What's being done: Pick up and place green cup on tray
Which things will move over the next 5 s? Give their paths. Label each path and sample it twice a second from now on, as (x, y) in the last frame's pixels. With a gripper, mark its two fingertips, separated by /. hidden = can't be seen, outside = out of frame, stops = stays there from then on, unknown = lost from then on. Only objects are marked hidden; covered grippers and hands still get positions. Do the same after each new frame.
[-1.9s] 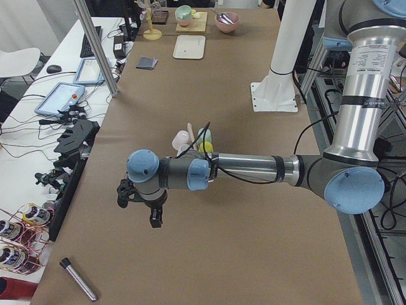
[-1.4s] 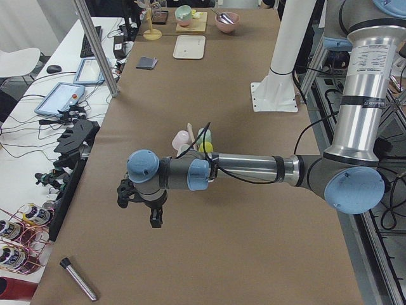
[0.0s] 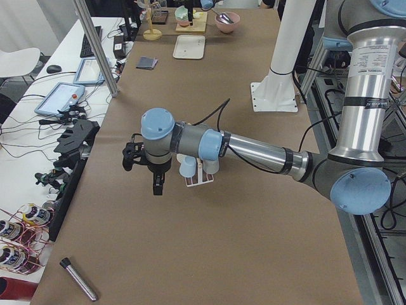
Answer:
robot's left gripper: (163, 181)/(164, 159) (177, 146)/(182, 129) (192, 130)/(206, 122) (205, 119)/(222, 119) (207, 115)/(224, 125) (212, 116)/(225, 129) (210, 118)/(220, 131) (208, 124)/(218, 137) (206, 126)/(216, 139) (203, 128)/(213, 141) (201, 130)/(211, 143)
robot's right gripper: (192, 26)/(193, 21) (193, 30)/(193, 25) (193, 34)/(193, 29) (193, 36)/(193, 32) (194, 37)/(194, 33) stops

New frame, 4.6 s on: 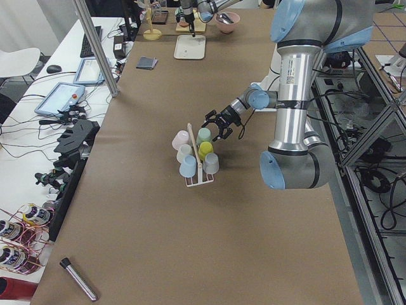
green cup: (204, 137) (204, 137) (204, 137) (204, 137) (202, 134) (201, 132) (200, 128) (199, 120) (193, 103) (185, 92) (177, 81)
cream tray: (190, 47) (187, 45) (185, 44) (183, 42) (184, 56) (185, 70) (187, 83) (191, 90) (196, 97) (195, 99) (194, 101)
robot's left gripper: (202, 129)/(212, 141) (201, 130)/(211, 143) (198, 131)/(209, 144) (197, 133)/(207, 144) (193, 134)/(201, 143) (193, 131)/(201, 140) (195, 126)/(202, 135) (193, 111)/(200, 122) (184, 96)/(190, 108) (173, 83)/(178, 95) (171, 77)/(177, 86)
robot's right gripper: (195, 37)/(195, 36) (195, 35)/(195, 35) (192, 32)/(193, 31) (188, 31)/(188, 30) (186, 43)/(186, 43) (188, 58)/(188, 57) (193, 69)/(193, 69) (198, 77)/(198, 77) (200, 79)/(200, 79) (197, 75)/(198, 73) (190, 54)/(192, 51)

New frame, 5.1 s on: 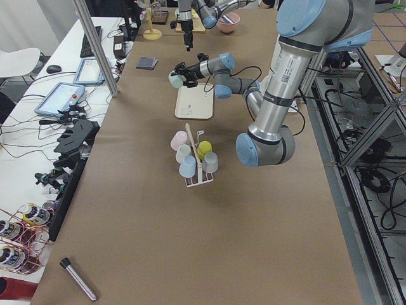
green cup: (176, 79) (181, 75) (183, 73) (184, 75) (185, 78) (186, 83) (188, 87) stops
robot's left gripper: (171, 76)/(178, 85) (178, 72)/(186, 75) (179, 73)/(188, 72) (179, 75)/(188, 71) (181, 83)/(190, 77) (182, 88)/(190, 83) (186, 91)/(193, 86) stops
robot's right gripper: (189, 52)/(192, 49) (191, 33)/(193, 31) (194, 22)/(196, 19) (197, 12)/(198, 8) (201, 7)/(201, 3) (204, 7)/(204, 2) stops

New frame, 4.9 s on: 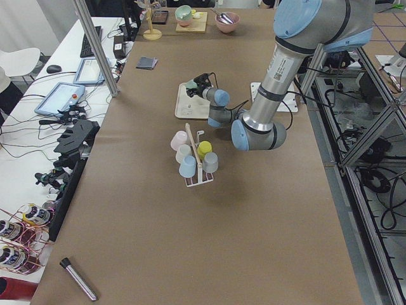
robot's left gripper: (188, 89)/(196, 85) (189, 90)/(197, 85) (189, 90)/(197, 85) (189, 90)/(197, 85) (189, 91)/(198, 86) (188, 91)/(198, 86) (187, 87)/(199, 81) (177, 70)/(188, 64) (148, 61)/(160, 57) (122, 82)/(134, 74) (137, 151)/(143, 135)

